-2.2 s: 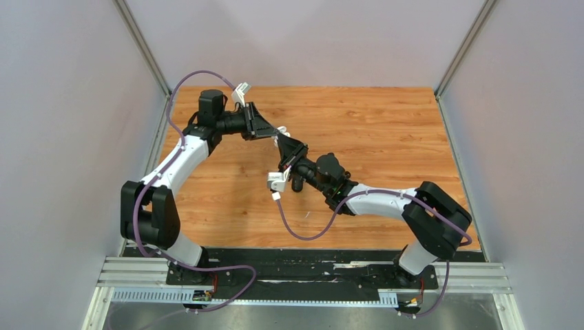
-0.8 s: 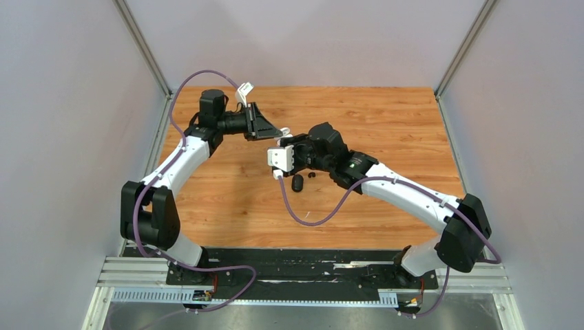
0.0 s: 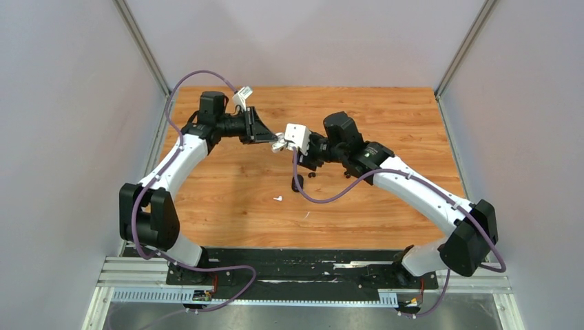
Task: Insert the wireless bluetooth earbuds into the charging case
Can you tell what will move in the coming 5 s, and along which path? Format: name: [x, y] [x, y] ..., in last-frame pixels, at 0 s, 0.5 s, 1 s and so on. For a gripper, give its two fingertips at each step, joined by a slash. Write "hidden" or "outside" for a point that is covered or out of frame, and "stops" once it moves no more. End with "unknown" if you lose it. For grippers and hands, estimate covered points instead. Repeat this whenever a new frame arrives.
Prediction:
white charging case: [279, 143] [256, 140] [248, 142] [247, 144] [247, 146] [249, 149] [266, 157] stops
white earbud: [277, 198] [277, 198] [277, 198] [277, 199] [277, 200] [277, 200] [276, 170] [269, 163] stops
robot's left gripper: [274, 138]/[276, 137] [246, 136]/[249, 135] [242, 139]/[245, 138] [241, 142]/[244, 141] [242, 144]/[245, 144] [243, 145]/[246, 145] [261, 153]/[263, 153] [271, 153]/[272, 153] stops
robot's right gripper: [292, 161]/[295, 147] [294, 196]/[293, 189] [289, 201]/[284, 193] [283, 200]/[278, 194] [283, 203]/[280, 200] [280, 202]/[279, 200] [279, 172]/[278, 170] [271, 164]/[271, 163] stops

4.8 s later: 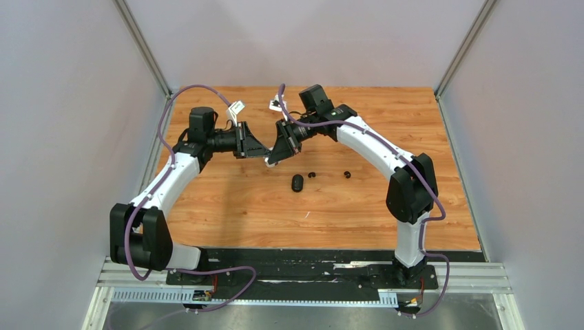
white charging case: [270, 158] [271, 157] [271, 156] [272, 156] [276, 163] [279, 152] [279, 145] [278, 150] [276, 152] [285, 155] [324, 162]
white earbud: [269, 162] [270, 162] [270, 161] [270, 160] [274, 168] [276, 158] [277, 150] [275, 154] hidden hidden hidden
robot's left gripper: [270, 153]/[272, 153] [270, 152]/[272, 152] [270, 151]/[272, 151] [271, 151]/[272, 151] [274, 155]/[274, 155] [277, 147]/[278, 147] [277, 142]/[277, 142] [276, 147]/[275, 147] [276, 147]/[275, 147] [273, 144]/[277, 152] [259, 148]/[271, 154]
robot's right gripper: [269, 162]/[270, 161] [270, 160]/[271, 159] [272, 157]/[274, 155] [273, 156]/[276, 154] [275, 146]/[279, 141] [293, 161]/[299, 148] [285, 162]/[293, 146] [284, 164]/[284, 151] [280, 156]/[280, 153] [280, 154]/[280, 152] [338, 163]/[340, 163]

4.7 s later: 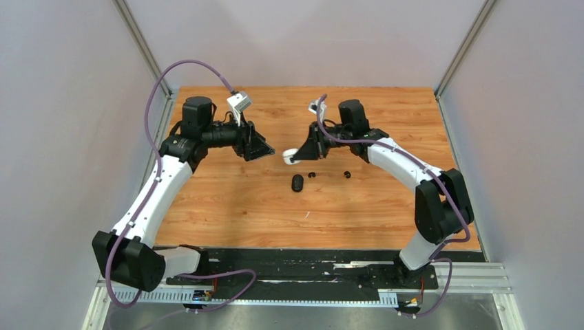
white charging case: [290, 157] [341, 164] [341, 154] [340, 151] [340, 151] hidden [340, 151] hidden hidden hidden hidden
black charging case: [297, 183] [297, 183] [297, 183] [297, 183] [297, 183] [297, 183] [297, 183] hidden hidden [288, 135] [289, 133]
robot's left gripper: [266, 140]/[274, 150] [257, 155]/[269, 160] [258, 165]/[269, 167] [255, 156]/[268, 156] [241, 146]/[256, 144] [236, 144]/[251, 140] [238, 150]/[252, 146] [251, 150]/[262, 147] [269, 137]/[276, 141] [285, 130]/[289, 134] [289, 132]/[292, 136]
robot's right gripper: [295, 158]/[296, 156] [341, 164]/[344, 164] [343, 148]/[360, 149] [326, 142]/[342, 136] [292, 170]/[306, 163] [285, 185]/[300, 179] [292, 190]/[300, 183] [297, 185]/[300, 177] [294, 143]/[296, 132] stops

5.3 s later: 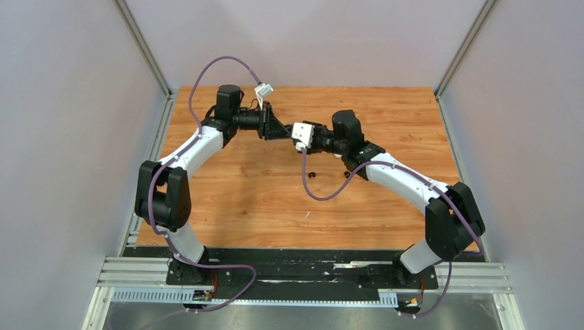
black charging case: [290, 132] [295, 136] [294, 135] [294, 133] [295, 129] [295, 126] [296, 134] [296, 146] stops
robot's right gripper: [293, 141]/[295, 129] [301, 134]/[306, 111] [301, 143]/[302, 130] [298, 132]/[300, 126] [301, 125]/[303, 120] [302, 125]/[302, 125] [307, 125]/[307, 124] [301, 139]/[301, 138] stops

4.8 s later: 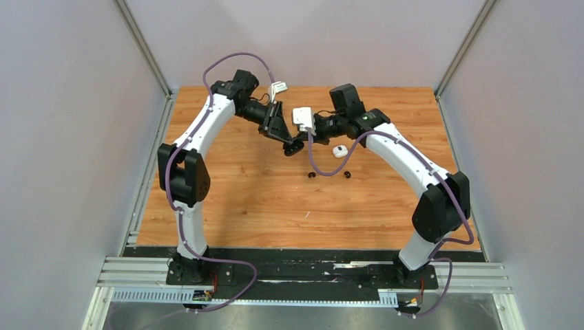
robot's left gripper: [291, 142]/[293, 141] [292, 142]/[294, 141] [292, 141]/[293, 141] [290, 141]/[291, 141] [289, 145]/[291, 145] [287, 147]/[289, 147] stops
robot's right gripper: [298, 139]/[298, 138] [298, 138]/[298, 137] [300, 137]/[301, 127] [340, 138]/[343, 132] [355, 170]/[359, 169] [348, 170]/[354, 169] [346, 171]/[352, 170] [344, 177]/[347, 176] [344, 176]/[349, 175] [345, 174]/[348, 173] [345, 171]/[345, 171]

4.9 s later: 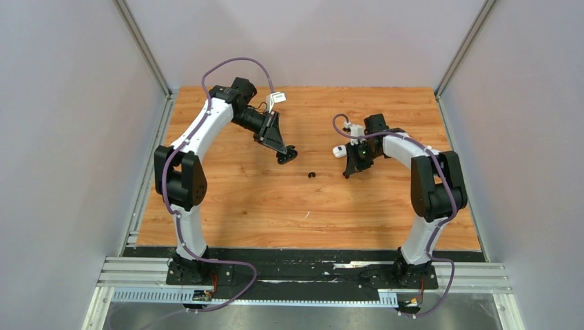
black charging case: [287, 155] [287, 156] hidden hidden hidden hidden hidden hidden [290, 168] [285, 169] [273, 170]
black earbud: [347, 175] [327, 152] hidden hidden hidden hidden hidden hidden hidden hidden hidden
robot's left gripper: [285, 151]/[287, 152] [287, 153]/[288, 153] [294, 166]/[295, 167] [292, 166]/[293, 167] [292, 166]/[293, 167] [293, 166]/[294, 167] [292, 165]/[293, 166] [292, 165]/[293, 165] [292, 163]/[293, 164] [285, 164]/[286, 164] [269, 164]/[271, 164]
robot's right gripper: [346, 174]/[347, 173] [329, 153]/[329, 152] [313, 177]/[313, 176] [301, 170]/[301, 169] [298, 169]/[298, 168] [299, 169]/[298, 168] [300, 170]/[299, 169] [299, 170]/[298, 169] [301, 169]/[298, 160] [317, 167]/[316, 156] [313, 172]/[313, 164]

